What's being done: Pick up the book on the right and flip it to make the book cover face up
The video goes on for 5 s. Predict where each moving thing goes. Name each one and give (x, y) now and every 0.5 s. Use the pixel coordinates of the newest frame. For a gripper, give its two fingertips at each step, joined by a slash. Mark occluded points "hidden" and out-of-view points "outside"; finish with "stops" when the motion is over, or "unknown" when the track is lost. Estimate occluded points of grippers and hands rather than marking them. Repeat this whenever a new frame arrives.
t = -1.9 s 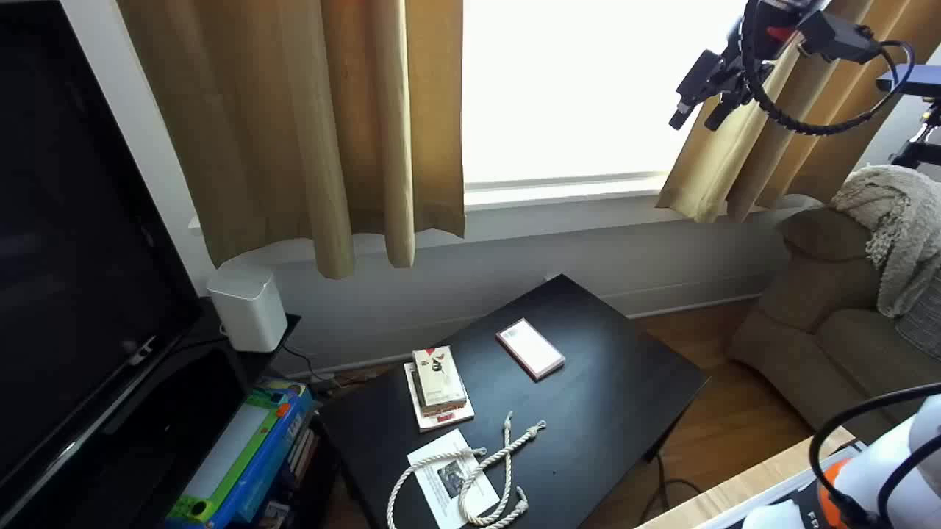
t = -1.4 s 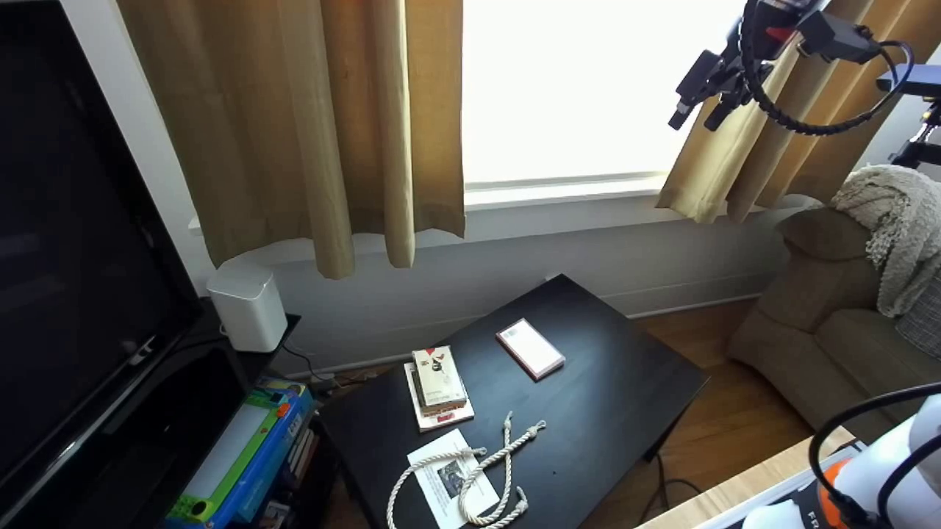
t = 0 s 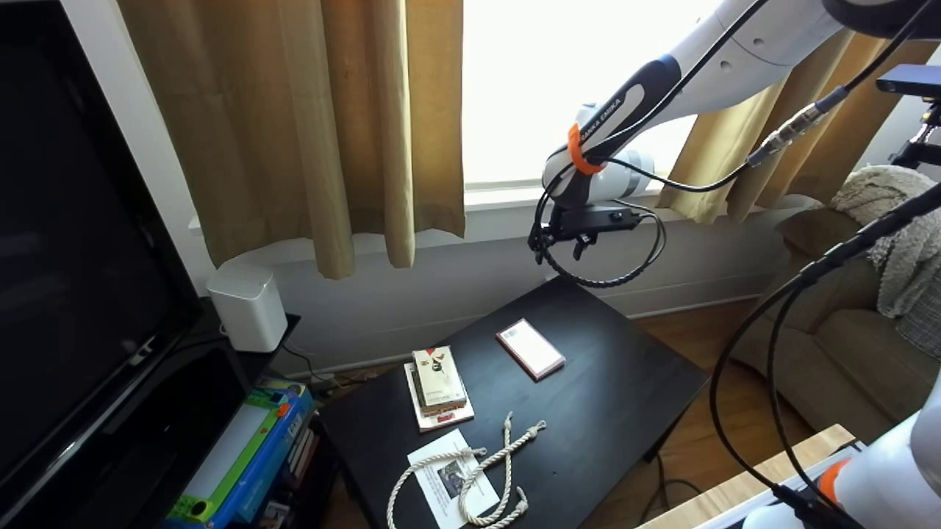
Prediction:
gripper: (575, 258)/(541, 263) (575, 263)/(542, 269) (567, 306)/(536, 316) (562, 324)/(532, 334) (562, 322)/(533, 333) (558, 336)/(531, 348) (556, 346)/(531, 360) (553, 350)/(531, 365) (545, 347)/(524, 362) (543, 350)/(522, 364) (533, 362)/(524, 368)

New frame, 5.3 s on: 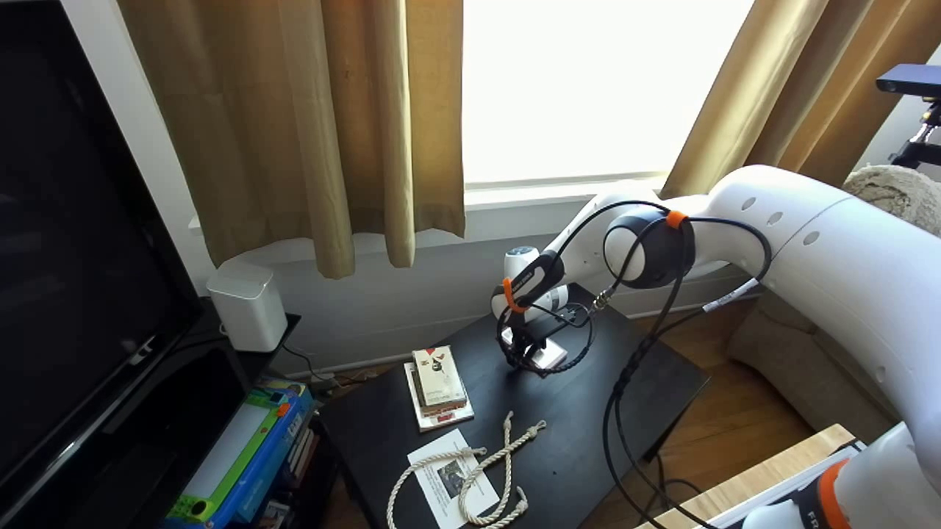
gripper: (530, 365)/(527, 367) (529, 350)/(521, 355) (523, 315)/(502, 324) (536, 313)/(510, 318) (538, 317)/(511, 320) (540, 319)/(514, 327) (555, 323)/(533, 334) (561, 335)/(542, 347) (567, 336)/(549, 349) (572, 344)/(554, 356) (571, 344)/(560, 351)

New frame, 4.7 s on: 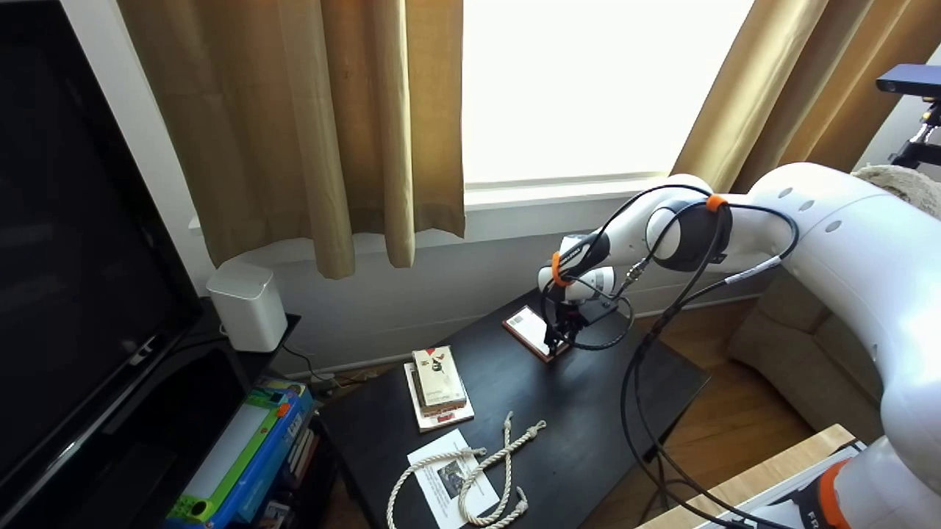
gripper: (571, 344)/(555, 355) (571, 344)/(563, 349) (568, 345)/(567, 346) (562, 330)/(561, 330) (571, 329)/(563, 336) (569, 327)/(550, 338) (556, 333)/(539, 339) (551, 334)/(544, 336) (548, 333)/(547, 333) (542, 324)/(540, 324) (540, 315)/(538, 315)

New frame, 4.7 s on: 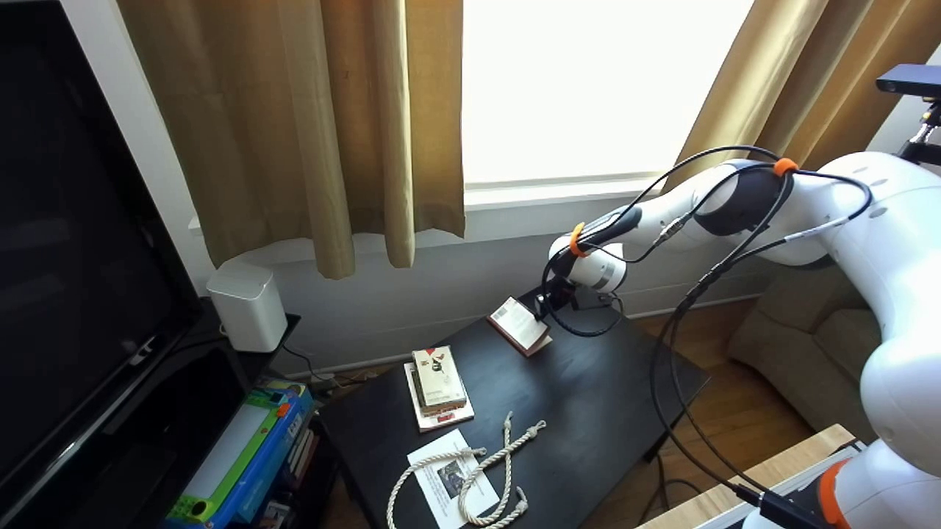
paperback book with yellow front and white back: (519, 326) (521, 325) (522, 324) (525, 325) (542, 349) (559, 372) stops
gripper: (540, 319)/(538, 320) (538, 314)/(536, 314) (533, 312)/(531, 312) (539, 307)/(537, 306) (555, 313)/(553, 313) (570, 320)/(567, 320) (585, 317)/(579, 321) (577, 322)/(557, 333) (568, 335)/(544, 340) (569, 349)/(546, 351) (567, 359)/(548, 360)

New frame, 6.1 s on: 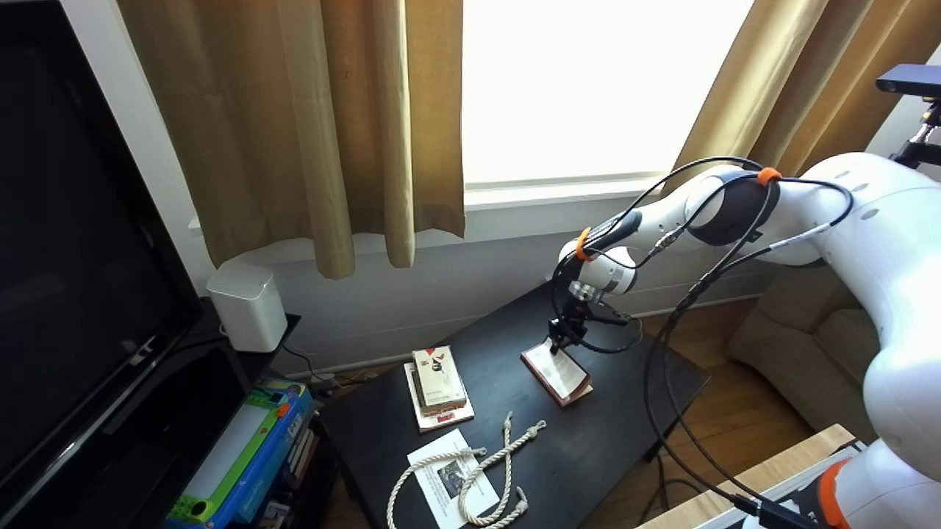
paperback book with yellow front and white back: (556, 372) (565, 355) (574, 337) (579, 335) (580, 332) (571, 331) (564, 333) (560, 335) (563, 336) (569, 337) (572, 340)
gripper: (559, 354)/(556, 354) (559, 331)/(556, 331) (565, 318)/(561, 318) (565, 320)/(562, 322) (563, 318)/(561, 321) (555, 313)/(553, 316) (547, 314)/(545, 317) (542, 315)/(539, 319) (547, 317)/(545, 321) (551, 318)/(550, 322) (555, 319)/(552, 326)

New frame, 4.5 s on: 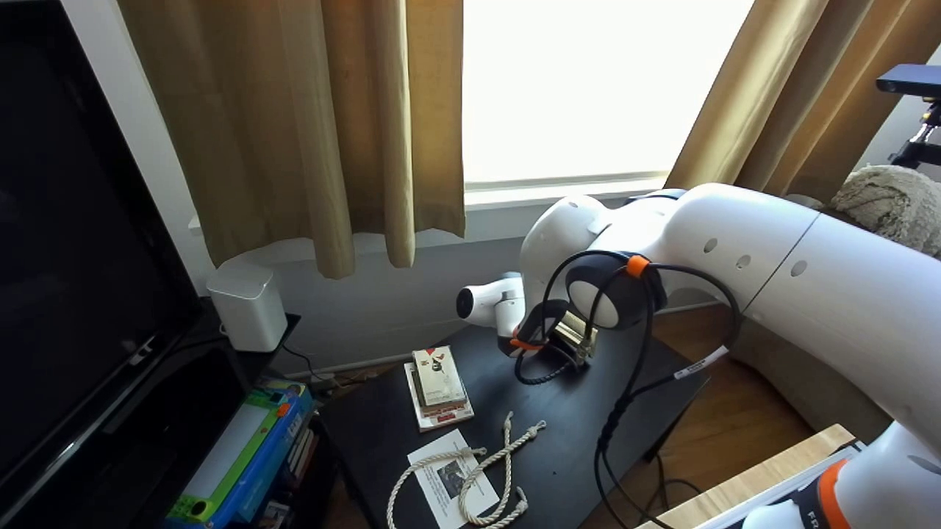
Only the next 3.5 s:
gripper: (551, 318)/(549, 322) (555, 320)/(552, 325) (557, 314)/(547, 334) (553, 305)/(534, 327) (556, 301)/(530, 315) (558, 298)/(531, 306) (584, 296)/(554, 303) (617, 287)/(585, 293)

